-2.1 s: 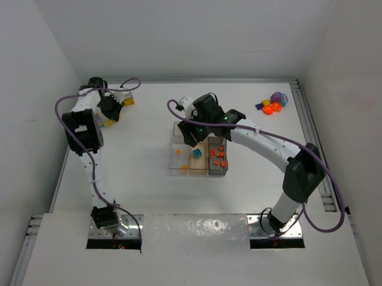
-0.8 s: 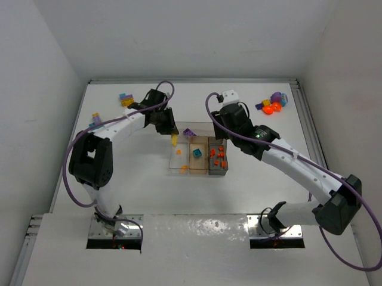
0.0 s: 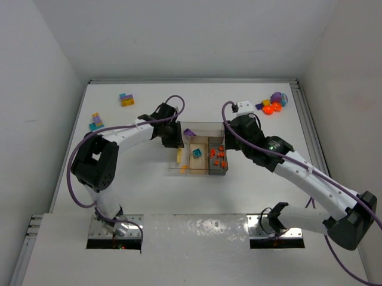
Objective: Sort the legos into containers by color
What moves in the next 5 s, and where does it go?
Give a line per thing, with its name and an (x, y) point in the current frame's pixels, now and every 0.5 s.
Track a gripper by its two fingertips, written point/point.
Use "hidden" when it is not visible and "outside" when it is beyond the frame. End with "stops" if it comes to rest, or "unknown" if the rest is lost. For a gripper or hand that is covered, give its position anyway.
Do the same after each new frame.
long teal brick: (96, 126) (96, 126) (96, 126) (96, 126) (96, 126) (96, 126) (100, 120) (134, 102) (173, 92) (181, 100) (183, 105)
stepped yellow brick: (97, 120) (97, 120) (97, 120) (97, 120) (97, 120) (97, 120) (100, 114) (133, 96) (171, 85) (179, 92) (180, 94)
small lavender brick: (97, 119) (97, 119) (97, 119) (97, 119) (97, 119) (97, 119) hidden hidden (168, 85) (175, 93) (176, 96)
robot's left gripper: (179, 147)/(184, 146) (179, 141)/(187, 140) (154, 97)/(175, 100) (75, 114)/(97, 109) (82, 124)/(101, 119) (91, 126)/(102, 123) (94, 124)/(100, 122) (137, 92)/(142, 93) (167, 91)/(172, 93) (173, 96)/(177, 98) (175, 102)/(179, 104)
robot's right gripper: (228, 138)/(241, 135) (227, 141)/(241, 139) (219, 141)/(233, 138) (206, 141)/(218, 135) (195, 137)/(206, 131) (195, 140)/(206, 134) (197, 140)/(208, 133) (193, 137)/(203, 124) (177, 121)/(186, 106) (175, 113)/(183, 100) (175, 110)/(181, 100)

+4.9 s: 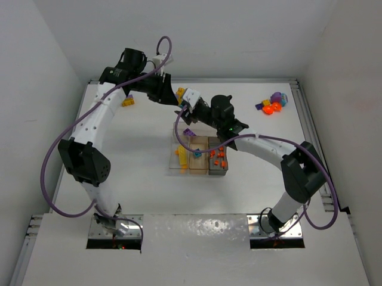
long teal brick: (182, 103) (185, 110) (188, 118) (191, 127) (197, 151) (198, 154) (197, 156) (197, 159) stops
stepped yellow brick: (180, 95) (180, 93) (180, 92) (179, 91) (174, 86) (172, 85) (171, 85) (171, 85) (174, 98) (177, 117) (182, 123)
small lavender brick: (176, 96) hidden hidden hidden hidden hidden hidden hidden hidden (172, 115) (177, 121)
robot's left gripper: (175, 102)/(179, 103) (176, 105)/(180, 107) (176, 106)/(180, 108) (172, 96)/(177, 98) (167, 92)/(172, 94) (165, 91)/(171, 94) (165, 91)/(170, 93) (165, 91)/(170, 93) (169, 103)/(172, 107) (172, 119)/(172, 125) (178, 123)/(177, 129)
robot's right gripper: (175, 110)/(181, 99) (176, 109)/(180, 102) (178, 112)/(182, 106) (189, 123)/(193, 117) (198, 154)/(203, 151) (199, 154)/(204, 151) (197, 154)/(205, 150) (199, 148)/(203, 146) (204, 116)/(216, 108) (192, 130)/(197, 112) (181, 128)/(184, 115)

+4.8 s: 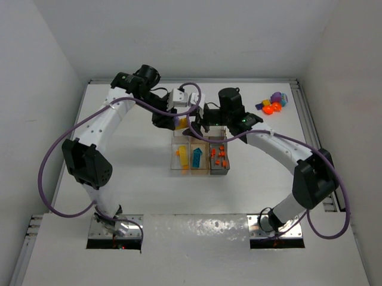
stepped yellow brick: (181, 123) (182, 123) (184, 123) (182, 125) (198, 135) (205, 131) (190, 139) (178, 151) (179, 150) (180, 153) (181, 153)
small lavender brick: (177, 122) (177, 121) (178, 122) (179, 122) (176, 106) (182, 125) (180, 135) hidden hidden hidden hidden
robot's left gripper: (177, 123)/(176, 129) (178, 122)/(177, 129) (178, 117)/(178, 130) (179, 120)/(179, 126) (174, 97)/(177, 101) (183, 122)/(187, 126) (178, 107)/(188, 115) (130, 94)/(146, 98) (127, 91)/(145, 96) stops
robot's right gripper: (183, 131)/(186, 115) (181, 127)/(182, 120) (182, 128)/(183, 121) (182, 128)/(184, 122) (200, 139)/(202, 134) (206, 134)/(210, 128) (192, 142)/(194, 136) (180, 152)/(182, 147) (178, 149)/(181, 144) (178, 148)/(183, 140) (178, 150)/(180, 145)

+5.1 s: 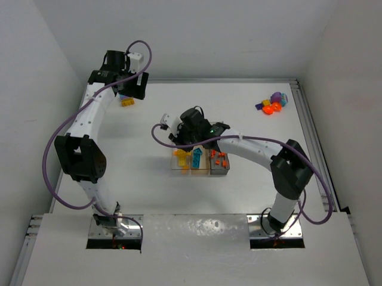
stepped yellow brick: (181, 153) (182, 153) (182, 154) (181, 157) (183, 161) stops
robot's left gripper: (127, 91)/(145, 96) (127, 91)/(145, 96) (127, 91)/(145, 96) (127, 91)/(145, 96) (126, 91)/(144, 96) (123, 92)/(141, 96) (118, 99)/(136, 103) (113, 95)/(132, 99) (113, 93)/(132, 95) (120, 104)/(137, 102) (121, 107)/(137, 102)
robot's right gripper: (177, 146)/(178, 144) (185, 145)/(185, 145) (186, 148)/(186, 148) (185, 156)/(185, 155) (182, 147)/(182, 147) (221, 109)/(221, 109) (250, 112)/(259, 114) (261, 112)/(268, 114) (261, 98)/(268, 100) (257, 108)/(263, 110) (258, 107)/(265, 109)

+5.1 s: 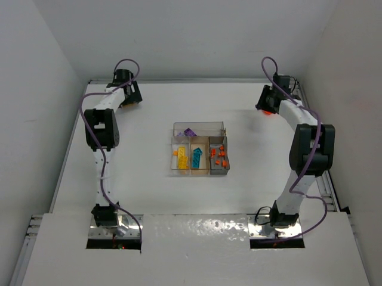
purple and yellow brick stack: (128, 101) (128, 101) (131, 100) (149, 99) (170, 102) (173, 111) stops
small teal brick: hidden hidden hidden hidden (175, 98) (179, 109) (180, 108) (178, 105) (178, 105) hidden hidden
robot's left gripper: (121, 107)/(137, 102) (122, 104)/(133, 101) (125, 103)/(136, 102) (138, 80)/(147, 87) (173, 108)/(175, 120) stops
robot's right gripper: (258, 107)/(265, 109) (258, 107)/(265, 109) (256, 108)/(262, 110) (226, 102)/(233, 101) (195, 96)/(204, 94) (180, 106)/(187, 106) (176, 106)/(182, 107) (179, 105)/(182, 106) (180, 105)/(180, 105) (176, 106)/(181, 106) (178, 108)/(185, 108)

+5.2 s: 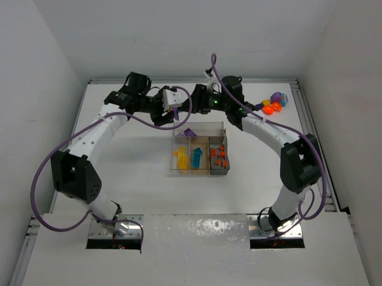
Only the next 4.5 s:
small teal brick: hidden hidden hidden hidden hidden (187, 113) (201, 131) stops
robot's left gripper: (173, 107)/(175, 121) (173, 106)/(175, 121) (174, 106)/(176, 120) (174, 106)/(176, 121) (174, 107)/(176, 121) (174, 107)/(176, 122) (173, 111)/(176, 125) (157, 105)/(167, 115) (148, 107)/(160, 115) (144, 109)/(157, 116)
robot's right gripper: (178, 108)/(185, 108) (175, 105)/(180, 106) (177, 106)/(179, 107) (180, 107)/(182, 108) (180, 106)/(184, 107) (184, 103)/(185, 103) (190, 111)/(192, 112) (193, 126)/(202, 124) (200, 126)/(210, 126) (199, 131)/(209, 131)

